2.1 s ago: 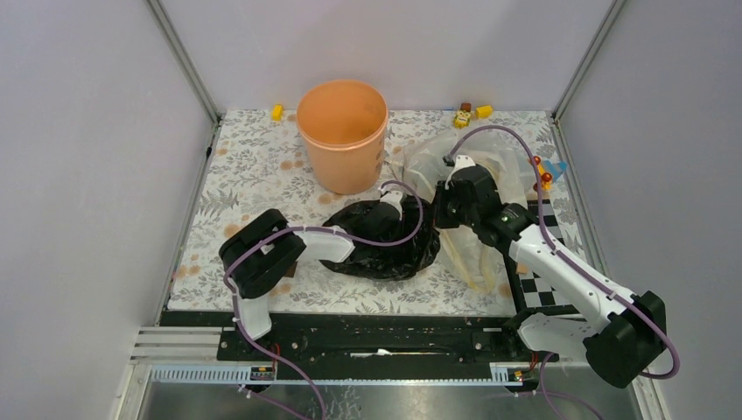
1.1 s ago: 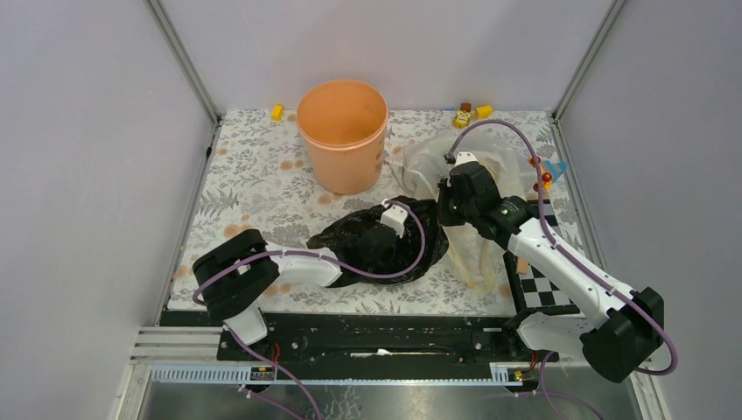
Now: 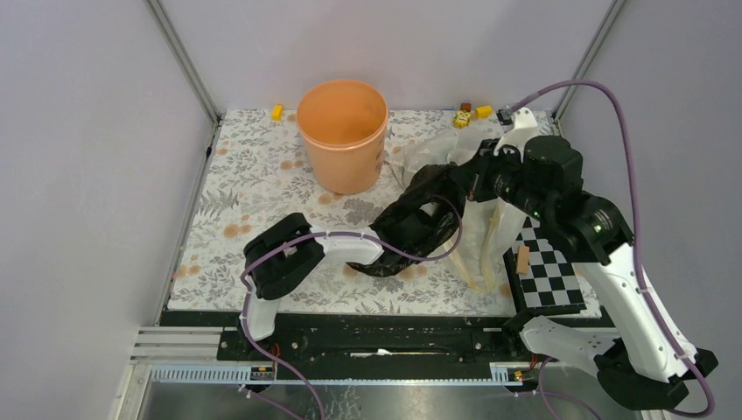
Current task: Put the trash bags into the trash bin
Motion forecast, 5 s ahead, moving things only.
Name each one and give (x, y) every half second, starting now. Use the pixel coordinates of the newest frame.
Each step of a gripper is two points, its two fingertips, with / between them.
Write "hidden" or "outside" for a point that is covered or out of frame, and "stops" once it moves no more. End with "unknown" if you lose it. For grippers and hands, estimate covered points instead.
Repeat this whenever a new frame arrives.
black trash bag: (412, 220) (401, 230) (396, 225) (392, 221) (390, 228) (392, 225) (393, 225) (394, 224) (394, 223) (394, 223) (394, 212)
robot's left gripper: (418, 245)/(418, 245) (410, 235)/(427, 247) (395, 228)/(415, 240) (391, 228)/(402, 232) (409, 235)/(424, 249) (343, 210)/(374, 222) (314, 233)/(337, 233) (316, 246)/(341, 244) (319, 259)/(337, 253) (322, 264)/(340, 255) (342, 251)/(342, 251)
robot's right gripper: (451, 171)/(451, 171) (450, 191)/(450, 191) (449, 182)/(449, 182) (456, 184)/(456, 184) (443, 182)/(443, 182) stops

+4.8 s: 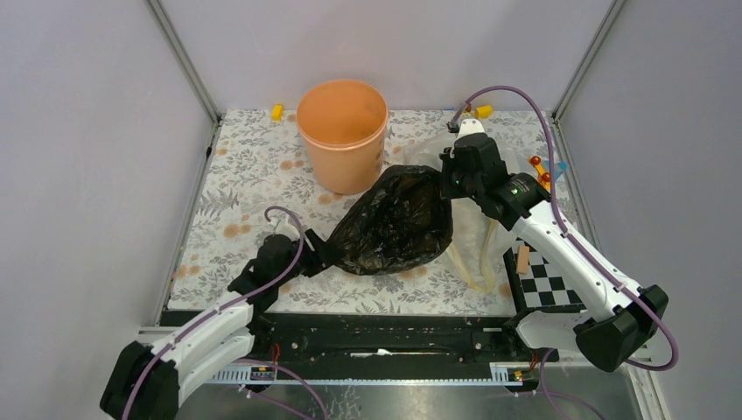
black trash bag: (394, 223) (393, 192) (368, 138) (343, 84) (330, 69) (330, 59) (337, 73) (343, 84) (345, 88) (344, 87) (336, 88)
robot's left gripper: (334, 257)/(344, 252) (341, 206)/(341, 206) (328, 93)/(328, 93) (269, 36)/(269, 36) (250, 35)/(250, 35) outside (284, 46)/(284, 46) (286, 58)/(286, 58) (286, 65)/(286, 65) (285, 68)/(285, 68) (266, 65)/(266, 65)
robot's right gripper: (440, 181)/(440, 181) (445, 148)/(445, 148) (451, 40)/(451, 40) (390, 28)/(390, 28) (375, 13)/(375, 13) outside (386, 42)/(386, 42) (377, 59)/(400, 58) (403, 98)/(434, 96) (407, 125)/(407, 125) (374, 118)/(374, 118)

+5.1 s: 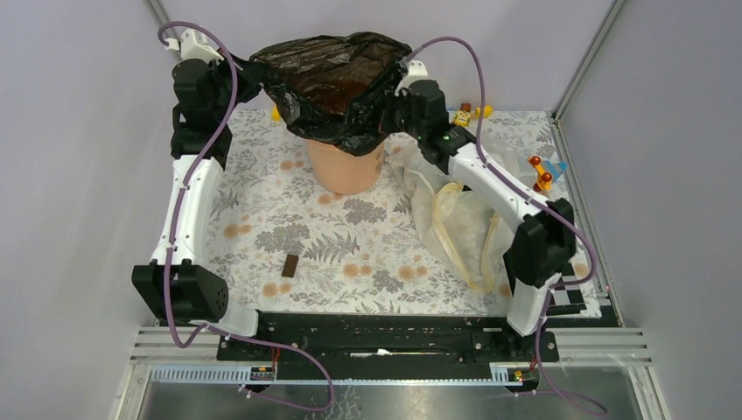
black trash bag: (334, 88) (323, 79) (324, 85) (329, 91) (335, 96) (335, 98) (340, 101) (359, 107) (374, 113) (350, 116) (354, 126)
robot's left gripper: (265, 65)/(265, 65) (257, 60)/(257, 60) (263, 63)/(263, 63) (265, 68)/(265, 68) (265, 70)/(265, 70) (265, 71)/(265, 71) (267, 73)/(267, 73) (301, 92)/(301, 92) (334, 113)/(334, 113) (281, 99)/(281, 99) (291, 130)/(291, 130)
robot's right gripper: (370, 113)/(370, 113) (346, 103)/(346, 103) (351, 129)/(354, 129) (357, 92)/(383, 95) (370, 114)/(384, 122) (364, 115)/(370, 120) (384, 126)/(384, 126) (400, 138)/(400, 138) (400, 148)/(400, 148) (395, 158)/(395, 158) (402, 155)/(402, 155)

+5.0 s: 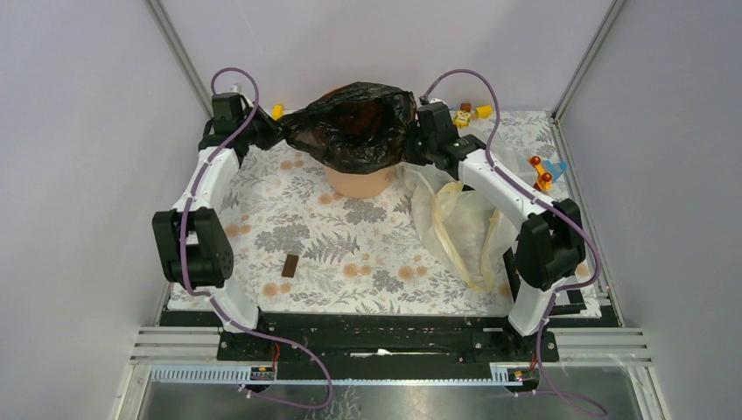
black trash bag: (354, 126) (359, 123) (359, 123) (359, 128) (369, 161) (374, 207) (374, 219) stops
orange trash bin: (357, 139) (357, 139) (357, 139) (359, 140) (367, 178) (373, 220) (374, 231) stops
robot's left gripper: (292, 131)/(292, 131) (301, 120)/(304, 117) (304, 125)/(307, 122) (312, 119)/(314, 116) (320, 149)/(323, 145) (327, 201)/(331, 198) (326, 211)/(330, 208) stops
robot's right gripper: (402, 155)/(402, 155) (405, 140)/(423, 143) (397, 113)/(422, 117) (395, 129)/(407, 132) (406, 157)/(408, 157) (415, 211)/(427, 210) (412, 203)/(443, 191) (386, 194)/(399, 173) (379, 181)/(385, 167) (377, 161)/(377, 161) (373, 159)/(373, 159)

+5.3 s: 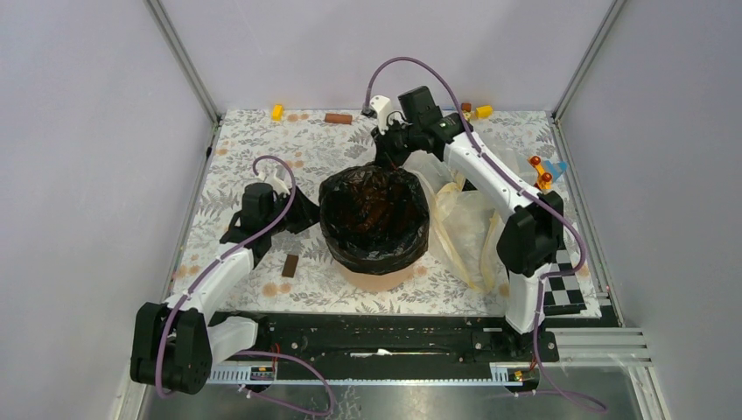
robot's left gripper: (323, 216)/(329, 213) (328, 216)/(328, 216) (328, 220)/(328, 220) (325, 222)/(326, 222) (319, 223)/(324, 221) (319, 225)/(326, 221) (323, 229)/(331, 223) (330, 225)/(331, 225) (331, 226)/(331, 226) (307, 228)/(317, 221) (293, 196)/(315, 184)
robot's right gripper: (376, 164)/(376, 164) (376, 186)/(376, 186) (387, 185)/(388, 185) (418, 147)/(436, 144) (451, 196)/(466, 199) (431, 242)/(440, 242) (421, 245)/(426, 245) (419, 245)/(419, 245) (421, 256)/(421, 256) (437, 231)/(453, 231) (432, 194)/(458, 188)

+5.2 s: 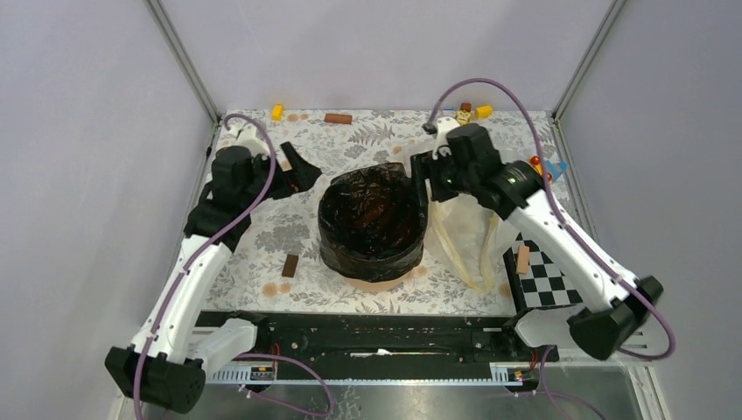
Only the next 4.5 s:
black trash bag: (372, 223) (372, 223) (378, 208) (371, 188) (332, 140) stops
orange trash bin: (372, 232) (372, 232) (379, 216) (373, 195) (335, 150) stops
robot's left gripper: (295, 177)/(321, 170) (314, 182)/(336, 184) (333, 185)/(336, 186) (328, 166)/(328, 166) (290, 132)/(290, 132) (282, 126)/(311, 121) (262, 148)/(294, 135) (257, 191)/(286, 176) (252, 198)/(283, 186) (245, 203)/(277, 191)
robot's right gripper: (410, 193)/(433, 185) (410, 199)/(426, 193) (409, 190)/(437, 180) (434, 175)/(468, 167) (433, 183)/(468, 177) (430, 192)/(466, 185) (440, 200)/(475, 198) (502, 190)/(535, 205) (516, 192)/(550, 207) (511, 199)/(544, 212)

